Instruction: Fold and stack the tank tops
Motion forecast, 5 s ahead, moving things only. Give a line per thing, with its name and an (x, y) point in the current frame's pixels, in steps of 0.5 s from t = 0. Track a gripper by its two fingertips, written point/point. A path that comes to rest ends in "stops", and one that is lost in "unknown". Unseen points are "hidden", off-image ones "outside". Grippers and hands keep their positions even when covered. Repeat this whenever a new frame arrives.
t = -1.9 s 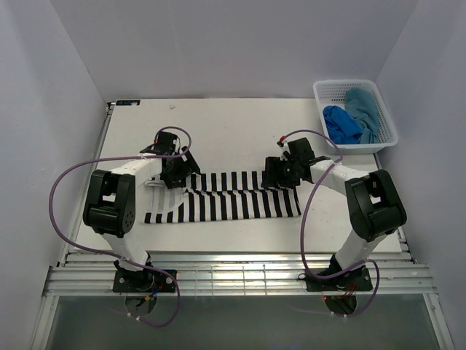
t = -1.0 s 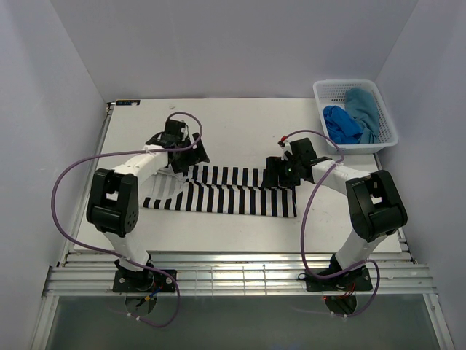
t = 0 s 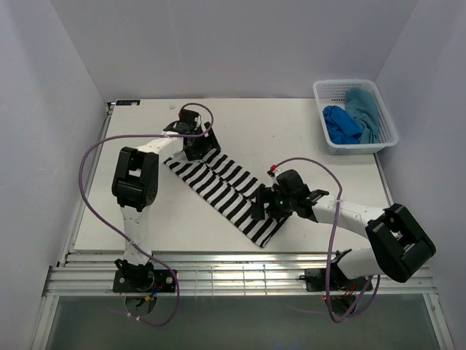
black and white striped tank top: (226, 192) (233, 179) (232, 176) (232, 176) (232, 176) (232, 176) (232, 176) (232, 176) (232, 179) (230, 171) (230, 160)
robot's left gripper: (203, 158)/(220, 150) (234, 140)/(250, 133) (234, 138)/(250, 132) (224, 117)/(243, 111) (199, 221)/(219, 213) (201, 238)/(219, 229) (212, 236)/(221, 231) (217, 235)/(217, 235) (215, 234)/(215, 234) (221, 213)/(221, 213) (216, 177)/(216, 177)
robot's right gripper: (252, 216)/(270, 214) (223, 240)/(241, 233) (218, 225)/(237, 218) (247, 213)/(267, 209) (256, 227)/(275, 225) (254, 233)/(272, 232) (257, 230)/(266, 230) (262, 232)/(262, 232) (262, 229)/(263, 229) (256, 208)/(257, 208) (255, 175)/(255, 175)

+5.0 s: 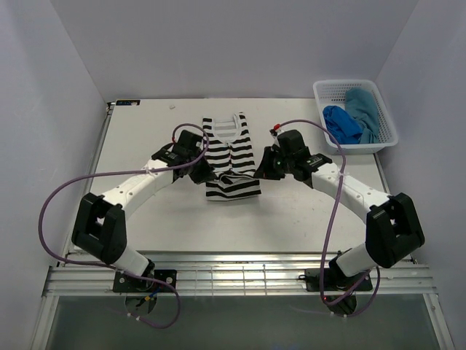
black and white striped tank top: (230, 159) (229, 155) (229, 154) (229, 152) (229, 152) (229, 152) (229, 152) (229, 156) (229, 175) stops
robot's left gripper: (216, 177)/(216, 177) (211, 163)/(211, 163) (214, 157)/(214, 157) (212, 155)/(212, 155) (211, 158)/(212, 158) (202, 158)/(220, 147) (210, 173)/(227, 162) (211, 185)/(227, 174) (208, 208)/(226, 198) (199, 214)/(218, 203) (201, 217)/(214, 210)
robot's right gripper: (255, 175)/(255, 175) (253, 159)/(253, 159) (252, 151)/(252, 151) (251, 151)/(252, 151) (251, 153)/(251, 153) (242, 147)/(257, 149) (237, 172)/(252, 173) (240, 184)/(254, 186) (242, 206)/(257, 206) (249, 203)/(264, 203) (249, 208)/(266, 210)

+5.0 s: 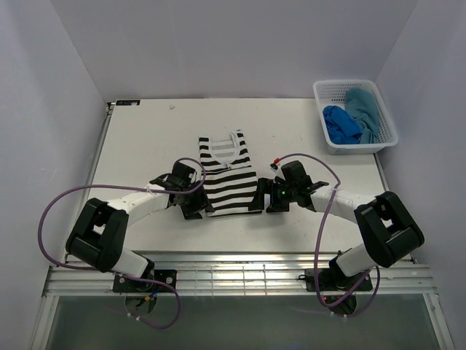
robot's left gripper: (202, 217)/(214, 210) (211, 215)/(213, 214) (212, 215)/(212, 215) (211, 220)/(211, 220) (212, 205)/(212, 205) (210, 182)/(210, 182) (208, 164)/(208, 164) (207, 161)/(207, 161) (205, 164)/(211, 158) (203, 158)/(218, 145) (214, 155)/(229, 143)
robot's right gripper: (249, 208)/(266, 210) (255, 210)/(263, 211) (259, 211)/(259, 211) (265, 215)/(266, 215) (265, 199)/(265, 199) (263, 181)/(263, 181) (258, 163)/(258, 163) (253, 158)/(254, 158) (253, 156)/(254, 157) (248, 149)/(261, 153) (235, 147)/(247, 150)

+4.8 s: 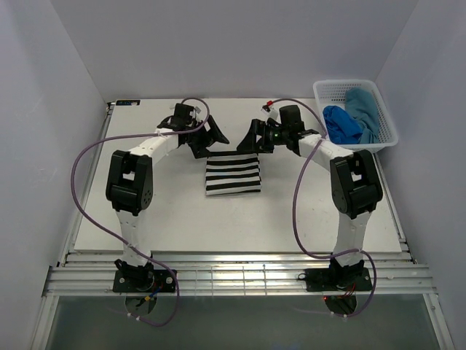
black and white striped tank top: (233, 173) (233, 172) (233, 172) (233, 172) (232, 172) (232, 172) (232, 172) (230, 173) (222, 169) (185, 142) (159, 127)
robot's left gripper: (213, 154)/(228, 142) (213, 156)/(228, 144) (212, 155)/(228, 144) (216, 172)/(234, 162) (212, 192)/(230, 181) (203, 179)/(223, 170) (199, 181)/(218, 175) (207, 178)/(209, 177) (201, 170)/(201, 169) (164, 139)/(164, 139) (139, 127)/(139, 127)
robot's right gripper: (237, 148)/(249, 151) (235, 149)/(247, 153) (241, 146)/(254, 149) (241, 182)/(254, 183) (242, 190)/(255, 192) (248, 182)/(262, 180) (256, 185)/(271, 182) (258, 185)/(275, 182) (261, 183)/(278, 178) (266, 181)/(285, 175) (269, 182)/(288, 178)

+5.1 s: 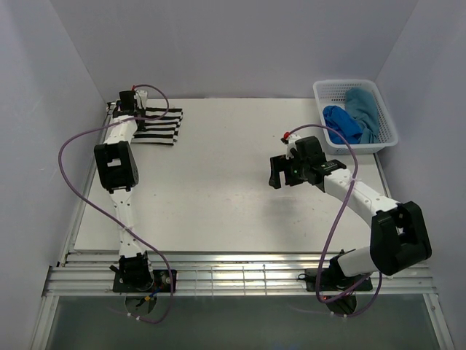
black and white striped tank top: (156, 126) (148, 125) (141, 124) stops
bright blue tank top: (341, 125) (341, 125) (341, 125) (341, 125) (341, 125) (337, 119) (325, 105) (256, 100) (236, 181) (235, 185) (235, 185)
robot's left gripper: (137, 127)/(137, 127) (117, 126)/(119, 126) (101, 114)/(123, 115) (116, 86)/(141, 78) (151, 151)/(169, 140) (153, 153)/(171, 142) (160, 149)/(176, 137) (152, 143)/(168, 129) (156, 169)/(172, 154) (195, 215)/(213, 204) (206, 216)/(224, 207)
robot's right gripper: (269, 183)/(289, 178) (266, 181)/(285, 177) (267, 163)/(287, 159) (325, 113)/(349, 117) (338, 119)/(361, 121) (340, 124)/(340, 124) (335, 91)/(335, 91) (271, 45)/(271, 44) (283, 161)/(293, 162) (293, 172)/(312, 175) (292, 182)/(312, 184)

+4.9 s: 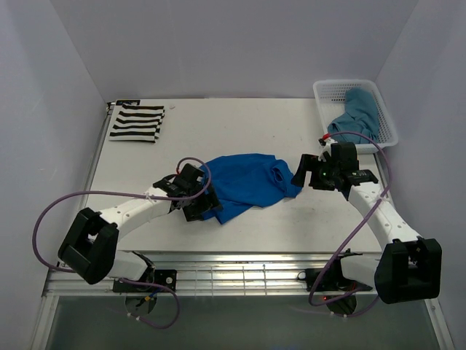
bright blue tank top: (235, 185) (235, 185) (235, 185) (235, 185) (235, 185) (235, 184) (242, 177) (251, 167) (242, 185) (239, 199) (239, 189)
robot's left gripper: (204, 217)/(222, 208) (211, 214)/(225, 208) (215, 212)/(226, 208) (222, 210)/(222, 210) (225, 205)/(225, 205) (222, 204)/(222, 204) (215, 194)/(215, 194) (175, 147)/(175, 147) (125, 152)/(125, 152) (149, 153)/(149, 153) (172, 148)/(172, 148)
robot's right gripper: (292, 181)/(312, 184) (291, 185)/(310, 188) (291, 188)/(311, 190) (289, 190)/(309, 192) (279, 199)/(301, 197) (287, 191)/(289, 191) (303, 167)/(303, 167) (328, 127)/(329, 127) (361, 139)/(361, 139) (344, 159)/(344, 159) (309, 146)/(309, 146)

